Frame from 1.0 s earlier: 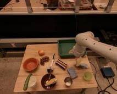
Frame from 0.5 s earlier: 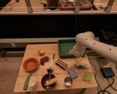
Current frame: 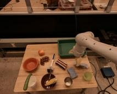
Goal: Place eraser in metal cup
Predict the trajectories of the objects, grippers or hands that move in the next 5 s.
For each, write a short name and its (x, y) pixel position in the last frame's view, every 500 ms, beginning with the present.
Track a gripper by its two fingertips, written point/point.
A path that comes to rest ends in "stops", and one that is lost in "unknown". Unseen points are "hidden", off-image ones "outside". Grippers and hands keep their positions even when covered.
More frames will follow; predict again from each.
robot's right gripper: (76, 64)/(69, 53) (76, 64)/(69, 53) (76, 64)/(69, 53) (76, 64)/(69, 53) (70, 61)/(69, 50) (69, 60)/(68, 50) (66, 67)/(65, 56) (64, 70)/(63, 59) (62, 71)/(61, 60) (61, 69)/(60, 62) (61, 65)/(60, 64)

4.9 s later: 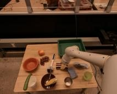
striped eraser: (62, 66) (65, 62) (70, 62) (70, 67) (69, 72) (68, 76) (68, 79) (67, 81) (68, 81) (68, 80) (69, 79)
robot's right gripper: (60, 66)/(60, 64) (63, 61)/(63, 61) (68, 60)/(68, 60) (70, 67)/(69, 67) (69, 69)/(68, 68) (66, 74)/(66, 73) (65, 77)/(65, 76) (65, 79)/(65, 78) (66, 79)/(65, 78) (67, 79)/(66, 77) (69, 83)/(65, 72)

